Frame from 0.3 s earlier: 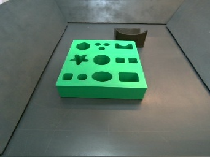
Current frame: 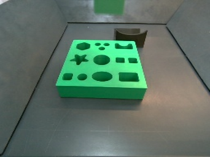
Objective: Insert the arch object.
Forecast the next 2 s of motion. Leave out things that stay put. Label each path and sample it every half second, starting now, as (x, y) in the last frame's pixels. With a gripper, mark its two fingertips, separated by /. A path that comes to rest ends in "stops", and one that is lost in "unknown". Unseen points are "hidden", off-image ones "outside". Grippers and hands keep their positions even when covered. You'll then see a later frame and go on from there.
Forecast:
green arch block: (109, 5) (120, 15) (128, 26) (128, 32) (124, 32)
robot gripper: outside outside (117, 24)/(140, 25) (117, 31)/(140, 32) (114, 30)/(135, 31)

